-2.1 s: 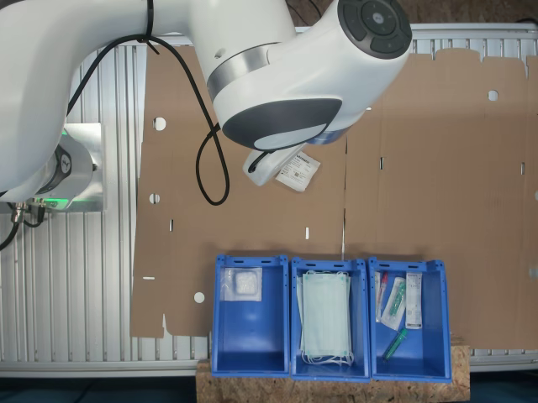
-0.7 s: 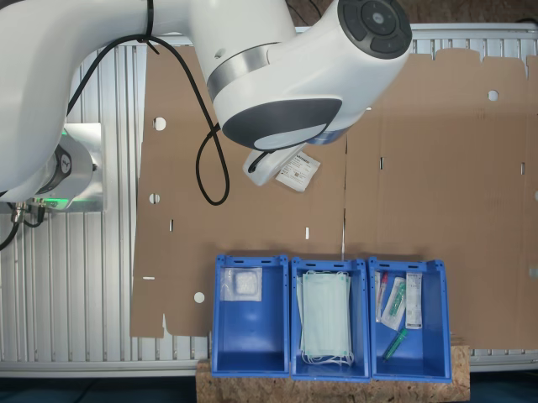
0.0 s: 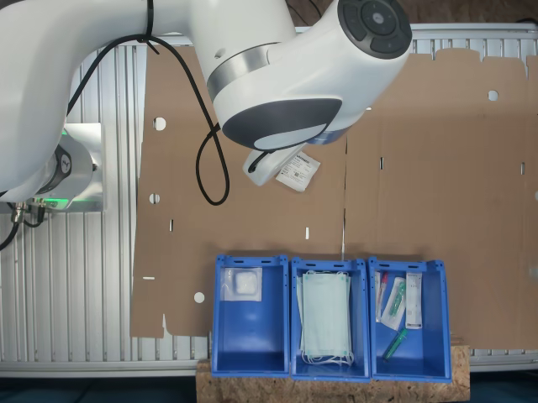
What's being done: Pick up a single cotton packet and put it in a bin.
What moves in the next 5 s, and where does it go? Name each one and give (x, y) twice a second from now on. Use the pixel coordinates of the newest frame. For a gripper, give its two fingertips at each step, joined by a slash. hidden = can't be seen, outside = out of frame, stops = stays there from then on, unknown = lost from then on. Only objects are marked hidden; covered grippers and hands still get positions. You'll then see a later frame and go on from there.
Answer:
gripper: (306, 139)/(270, 170) (306, 139)/(270, 170) (306, 139)/(270, 170) (306, 139)/(270, 170) (306, 139)/(270, 170) (306, 140)/(270, 171) (298, 146)/(264, 175) (292, 159)/(260, 186) (299, 161)/(268, 187) (302, 147)/(272, 175) (301, 133)/(273, 162)

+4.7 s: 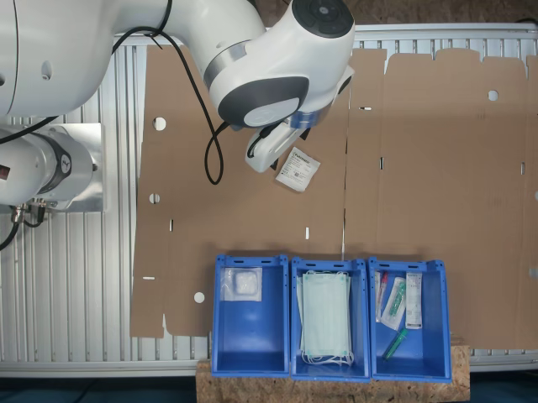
gripper: (302, 139)/(273, 168) (301, 132)/(273, 161) (301, 138)/(273, 167) (299, 146)/(271, 173) (300, 147)/(273, 174) (309, 153)/(284, 178) (311, 155)/(287, 180) (314, 156)/(292, 180) stops

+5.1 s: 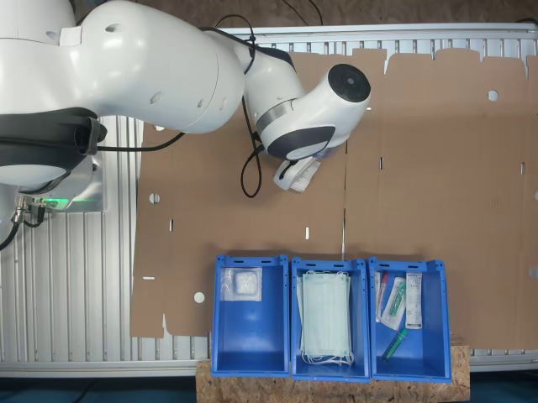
white printed cotton packet: (298, 170) (296, 172) (296, 172) (296, 172) (295, 173) (295, 174) (294, 175) (293, 177) stops
gripper: (313, 160)/(290, 184) (306, 158)/(283, 181) (306, 159)/(283, 181) (307, 160)/(283, 182) (308, 163)/(284, 186) (308, 164)/(283, 186) (308, 167)/(283, 189) (308, 173)/(283, 194) stops

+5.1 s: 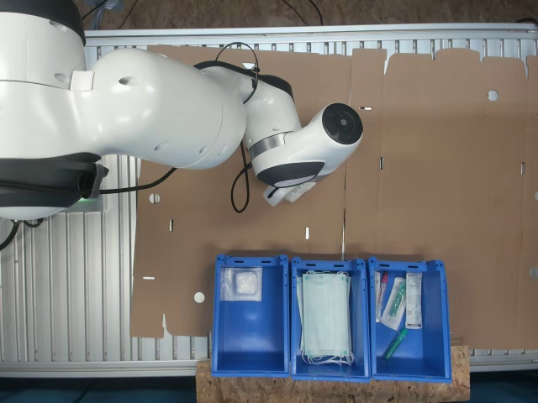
white printed cotton packet: (292, 181) (291, 183) (295, 183) (299, 184) (297, 198) (289, 222) (279, 249) (262, 281) hidden hidden hidden
gripper: (304, 175)/(282, 194) (296, 182)/(291, 187) (295, 183)/(292, 186) (299, 183)/(296, 186) (309, 183)/(305, 186) (300, 207)/(295, 210) (285, 246)/(279, 249) (268, 286)/(262, 288) (259, 302)/(254, 305) stops

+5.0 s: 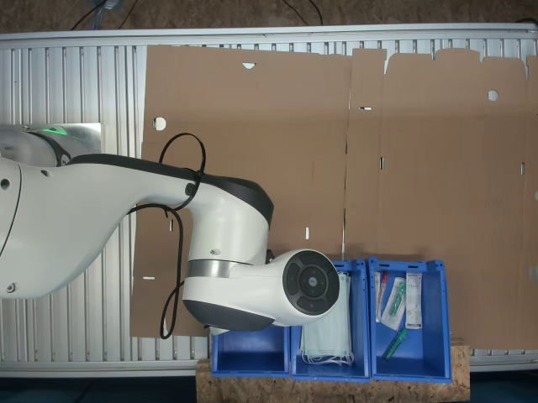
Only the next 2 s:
gripper: (262, 301)/(251, 306) (272, 297)/(241, 311) (276, 295)/(236, 312) stops

